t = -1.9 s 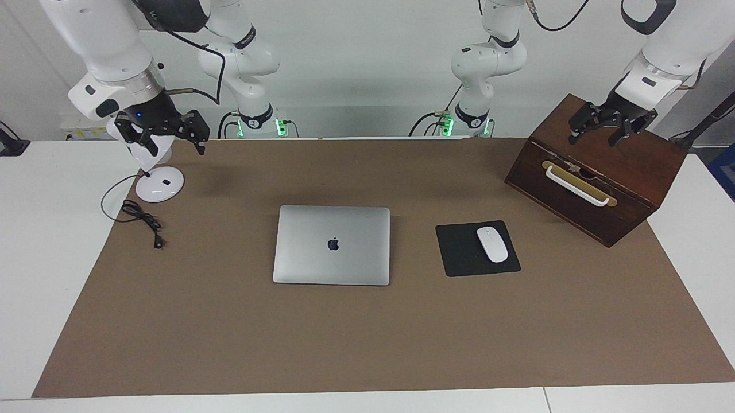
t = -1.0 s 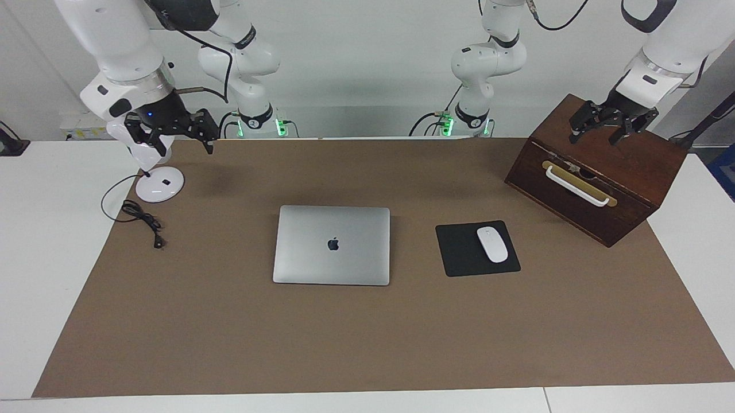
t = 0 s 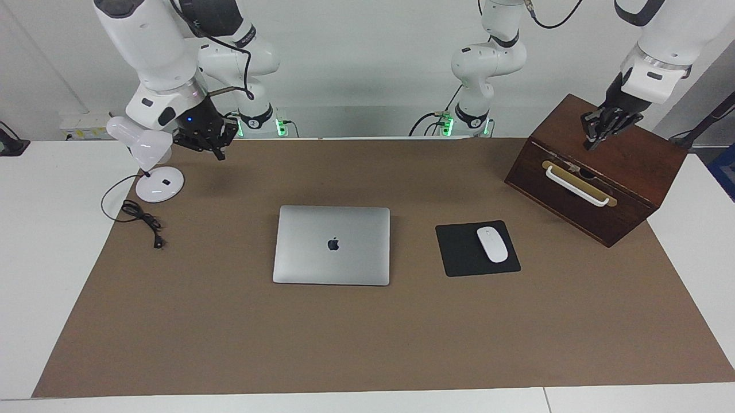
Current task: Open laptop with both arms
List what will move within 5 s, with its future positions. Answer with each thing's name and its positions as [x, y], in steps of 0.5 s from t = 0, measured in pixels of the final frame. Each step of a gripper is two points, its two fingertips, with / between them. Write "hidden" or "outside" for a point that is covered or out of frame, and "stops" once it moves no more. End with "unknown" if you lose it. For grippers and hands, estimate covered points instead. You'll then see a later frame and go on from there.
robot's left gripper: [588, 147]/[590, 146] [572, 154]/[573, 154] [533, 171]/[533, 171] [490, 175]/[490, 175] [458, 180]/[459, 180] [432, 197]/[432, 197] [412, 203]/[412, 203] [396, 202]/[396, 202] [387, 209]/[387, 209] [385, 217]/[385, 217] [385, 220]/[385, 221]
robot's right gripper: [221, 157]/[222, 157] [249, 163]/[262, 159] [280, 171]/[298, 167] [302, 174]/[322, 176] [312, 183]/[333, 191] [328, 197]/[345, 208] [330, 202]/[346, 214] stops

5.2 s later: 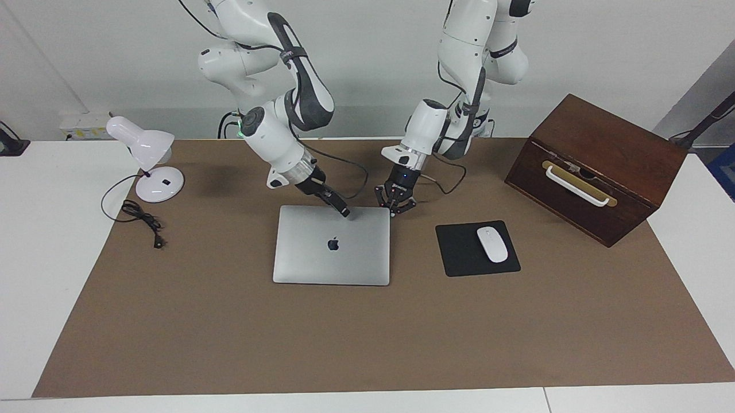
robot's right gripper: [330, 203]/[346, 214] [330, 203]/[346, 215] [328, 205]/[345, 215] [328, 205]/[345, 216] [328, 206]/[345, 216] [329, 206]/[348, 215] [332, 217]/[351, 224] [333, 225]/[353, 231] [338, 230]/[360, 234] [320, 243]/[347, 242] [316, 251]/[344, 249]

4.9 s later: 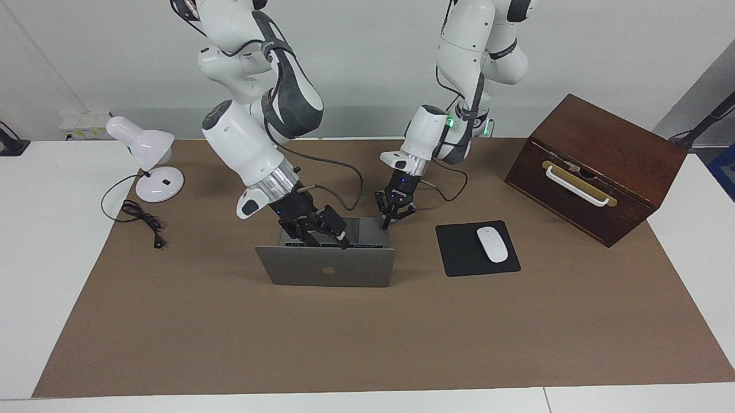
robot's left gripper: [385, 229]/[385, 229] [385, 229]/[385, 229] [385, 229]/[385, 229] [387, 230]/[388, 230] [391, 223]/[391, 223] [411, 207]/[411, 207] [452, 178]/[464, 182] [482, 148]/[518, 158] [537, 130]/[575, 135] [567, 124]/[604, 125] [572, 133]/[609, 135]
robot's right gripper: [317, 248]/[345, 247] [310, 262]/[339, 259] [323, 253]/[354, 247] [314, 227]/[350, 218] [286, 189]/[323, 182] [252, 159]/[291, 154] [221, 151]/[261, 147] [204, 162]/[245, 159] [194, 160]/[235, 159] [171, 158]/[213, 159] [172, 158]/[213, 159]

